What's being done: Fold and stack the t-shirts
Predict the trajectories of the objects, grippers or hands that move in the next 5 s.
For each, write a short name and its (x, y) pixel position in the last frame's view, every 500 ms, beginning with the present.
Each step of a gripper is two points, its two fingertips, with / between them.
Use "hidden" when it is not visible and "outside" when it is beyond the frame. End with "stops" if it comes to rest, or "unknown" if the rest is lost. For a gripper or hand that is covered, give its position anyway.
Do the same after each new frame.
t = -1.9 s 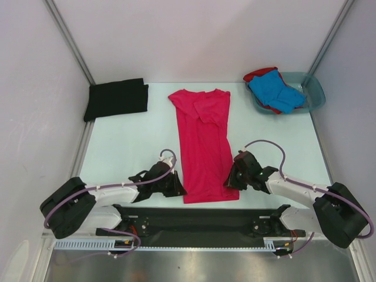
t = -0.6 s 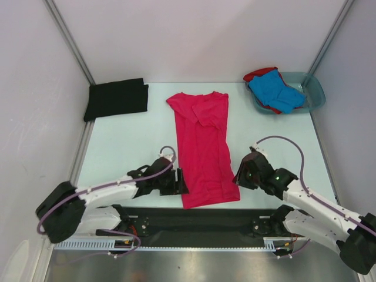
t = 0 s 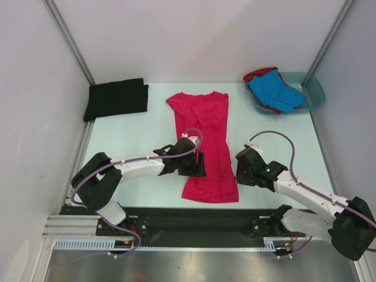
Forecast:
robot's left gripper: (193, 174)/(206, 175) (186, 188)/(186, 188) (183, 190)/(183, 190) (181, 191)/(181, 191) (169, 193)/(180, 193) (167, 198)/(180, 198) (189, 185)/(198, 186) (195, 197)/(205, 201) (191, 194)/(202, 197) (199, 195)/(210, 197) (196, 198)/(205, 199)
robot's right gripper: (236, 179)/(241, 180) (236, 182)/(241, 183) (224, 187)/(229, 187) (225, 191)/(228, 192) stops

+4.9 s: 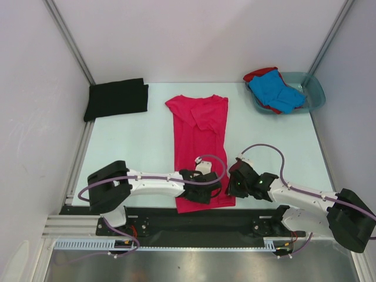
robot's left gripper: (195, 197)/(206, 200) (200, 199)/(200, 199) (203, 208)/(203, 208) (189, 206)/(209, 214) (179, 162)/(201, 164) (174, 124)/(193, 123) (182, 113)/(199, 110) (185, 113)/(201, 110) (194, 108)/(209, 105) (193, 105)/(206, 101) (191, 100)/(204, 96)
robot's right gripper: (226, 192)/(230, 193) (226, 192)/(230, 193) (227, 193)/(230, 193) (227, 192)/(230, 193) (226, 164)/(232, 165) (218, 125)/(223, 126) (210, 116)/(215, 117) (212, 117)/(217, 118) (212, 117)/(217, 118) (213, 108)/(218, 109) (217, 101)/(223, 103)

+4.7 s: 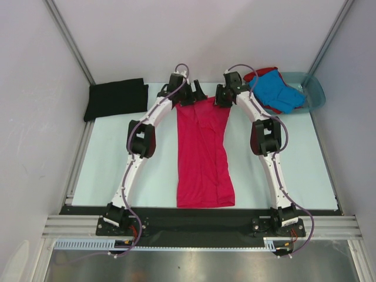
robot's left gripper: (193, 103)/(206, 98) (190, 102)/(203, 98) (198, 97)/(213, 97) (180, 120)/(197, 119) (179, 121)/(196, 119) (178, 123)/(195, 122) (171, 123)/(189, 122) (166, 135)/(184, 134) (165, 143)/(182, 142) stops
robot's right gripper: (215, 105)/(221, 106) (221, 99)/(227, 101) (212, 90)/(218, 90) (216, 115)/(223, 115) (220, 111)/(228, 111) (221, 106)/(230, 106) (218, 106)/(227, 106) (206, 96)/(212, 98) (208, 93)/(213, 96) (207, 97)/(209, 98) (205, 95)/(205, 95)

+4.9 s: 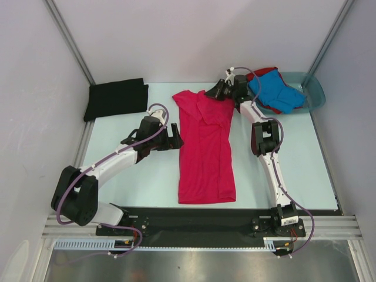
robot's left gripper: (166, 144)/(183, 142) (165, 148)/(182, 146) (162, 151)/(179, 149) (161, 154)/(178, 152) (160, 156)/(178, 153) (160, 156)/(178, 154) (161, 157)/(178, 155) (161, 157)/(178, 155) (161, 158)/(178, 156) (161, 158)/(178, 157) (165, 157)/(182, 155)
robot's right gripper: (205, 95)/(205, 95) (202, 99)/(202, 99) (196, 93)/(196, 93) (194, 87)/(194, 87) (197, 89)/(197, 89) (209, 93)/(209, 93) (217, 104)/(217, 104) (221, 99)/(221, 99) (219, 99)/(224, 100) (228, 96)/(236, 97) (238, 120)/(246, 121)

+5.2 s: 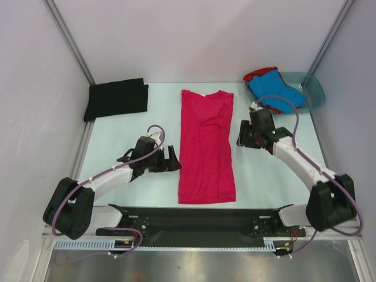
robot's left gripper: (165, 167)/(180, 166) (169, 181)/(182, 180) (173, 189)/(185, 189) (173, 192)/(185, 192) (173, 192)/(185, 192) (168, 191)/(182, 191) (157, 184)/(173, 184) (155, 170)/(172, 170) (157, 184)/(173, 184) (164, 187)/(180, 188) (171, 192)/(186, 192)
robot's right gripper: (238, 142)/(246, 144) (236, 174)/(244, 176) (236, 190)/(244, 193) (236, 195)/(243, 198) (237, 193)/(245, 196) (241, 190)/(248, 194) (233, 181)/(242, 183) (230, 172)/(240, 172) (234, 182)/(244, 183) (237, 182)/(246, 185) (231, 184)/(239, 186)

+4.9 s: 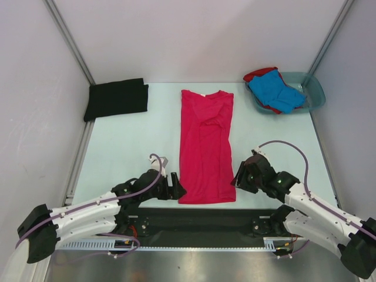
pink t-shirt: (206, 147) (206, 147) (206, 147) (206, 147) (206, 148) (206, 148) (207, 151) (206, 148) (207, 139) (206, 135) (206, 133)
robot's left gripper: (171, 190)/(185, 191) (175, 193)/(190, 193) (177, 200)/(189, 199) (180, 201)/(189, 201) (182, 203)/(185, 203) (181, 201)/(181, 201) (178, 203)/(178, 203) (181, 193)/(181, 193) (181, 171)/(181, 171) (184, 145)/(184, 145) (183, 140)/(183, 140)
robot's right gripper: (232, 183)/(240, 186) (231, 189)/(239, 192) (232, 196)/(240, 199) (227, 195)/(234, 198) (228, 198)/(229, 199) (230, 195)/(230, 195) (232, 203)/(232, 203) (229, 190)/(229, 190) (232, 167)/(232, 167) (226, 147)/(226, 147) (226, 141)/(226, 141)

